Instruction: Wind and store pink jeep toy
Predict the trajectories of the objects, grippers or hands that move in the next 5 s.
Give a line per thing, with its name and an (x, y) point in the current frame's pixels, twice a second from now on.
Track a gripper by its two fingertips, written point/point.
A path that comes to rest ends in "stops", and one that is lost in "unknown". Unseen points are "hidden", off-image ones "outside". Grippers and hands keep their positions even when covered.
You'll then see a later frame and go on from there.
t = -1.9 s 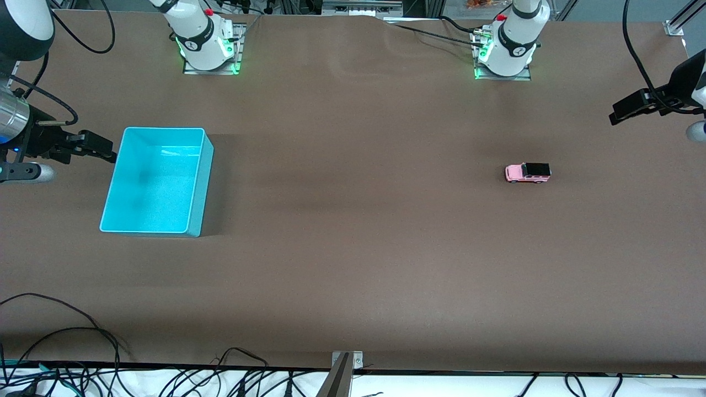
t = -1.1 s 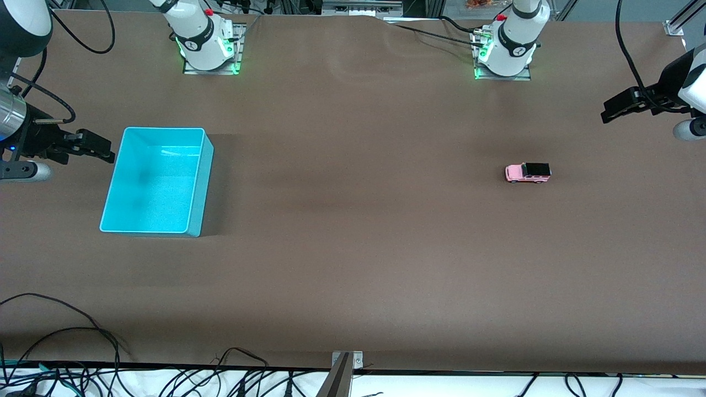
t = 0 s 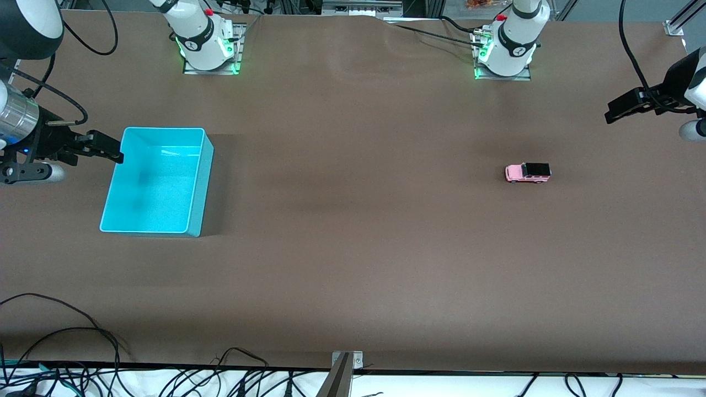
robot's left gripper: (609, 117)/(653, 110) (608, 117)/(653, 110) (608, 117)/(652, 110) (608, 118)/(652, 110) (608, 118)/(652, 110) (598, 130)/(639, 122) (598, 138)/(639, 129) (587, 148)/(624, 139) (559, 162)/(592, 155) (542, 160)/(572, 155) (536, 160)/(565, 163)

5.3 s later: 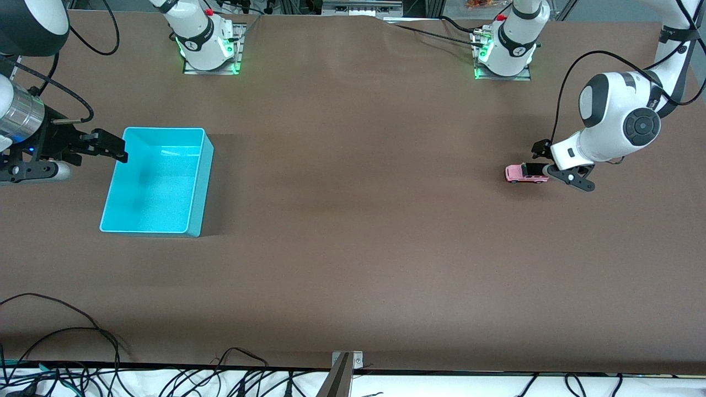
robot's left gripper: (536, 155)/(562, 168) (528, 153)/(547, 175) (528, 153)/(540, 178) (529, 156)/(538, 181) (528, 158)/(537, 181) (532, 165)/(535, 178) (531, 166)/(535, 180) (518, 169)/(522, 182) (518, 167)/(522, 181) (523, 167)/(527, 181) (540, 166)/(545, 180)

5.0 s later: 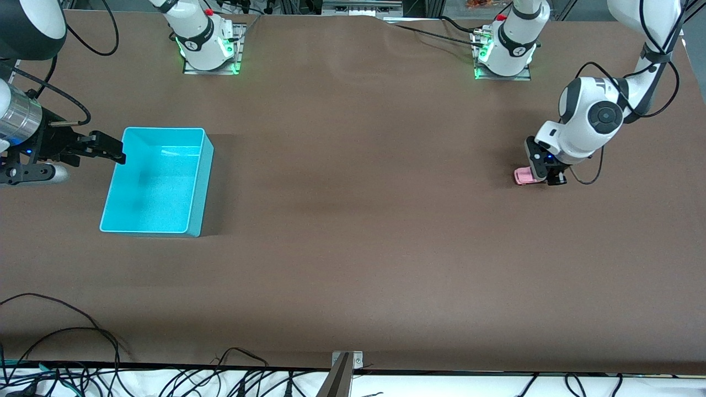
pink toy jeep: (537, 175) (557, 173) (576, 171) (584, 170) (584, 171) (585, 173) (569, 173) (527, 174) (457, 175) (369, 175) (269, 175)
robot's left gripper: (540, 166)/(545, 180) (562, 164)/(567, 178) (579, 163)/(583, 177) (587, 163)/(590, 176) (587, 163)/(591, 176) (589, 165)/(593, 179) (590, 160)/(598, 185) (590, 160)/(599, 186) (610, 168)/(622, 193) (625, 161)/(641, 186) (633, 159)/(651, 185)

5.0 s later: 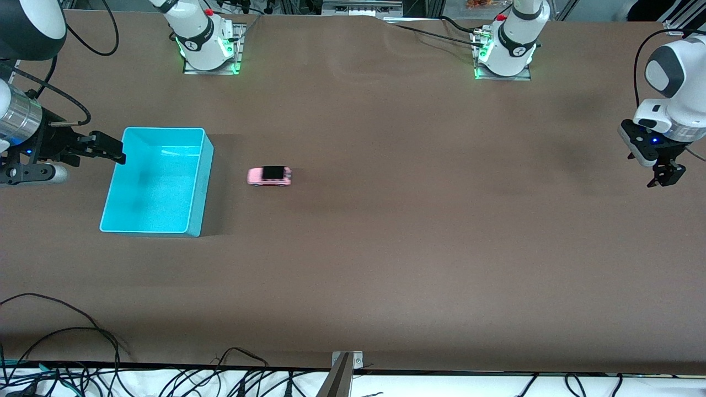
pink toy jeep: (269, 175) (228, 176) (228, 176) (228, 176) (228, 176) (228, 176) (228, 176) (229, 177) (232, 180) (215, 185) (175, 180)
robot's left gripper: (633, 159)/(651, 185) (625, 151)/(645, 180) (622, 146)/(648, 175) (610, 134)/(645, 159) (602, 133)/(639, 157) (608, 126)/(651, 141) (623, 108)/(669, 123) (640, 90)/(690, 105) (628, 98)/(674, 113) (613, 103)/(660, 108) (610, 104)/(656, 108)
robot's right gripper: (80, 162)/(122, 160) (81, 163)/(122, 160) (99, 169)/(138, 157) (146, 188)/(168, 155) (194, 190)/(201, 157) (216, 185)/(220, 157) (225, 189)/(228, 162) (231, 186)/(232, 166) (239, 183)/(240, 169) (227, 191)/(227, 175) (157, 188)/(158, 170)

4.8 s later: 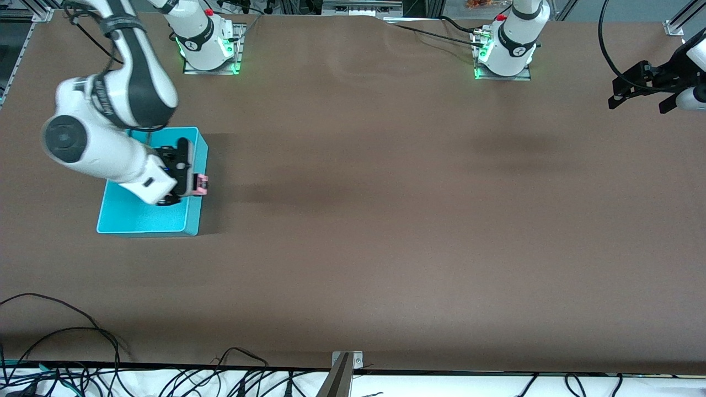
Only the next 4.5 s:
pink toy jeep: (184, 185) (161, 172) (156, 165) stops
robot's right gripper: (183, 192)/(184, 174) (147, 178)/(147, 161) (163, 170)/(163, 155) (162, 169)/(161, 154) (160, 175)/(159, 151) (128, 191)/(131, 159) (84, 193)/(111, 165) (65, 175)/(105, 169) (62, 170)/(103, 168) (60, 168)/(99, 167)

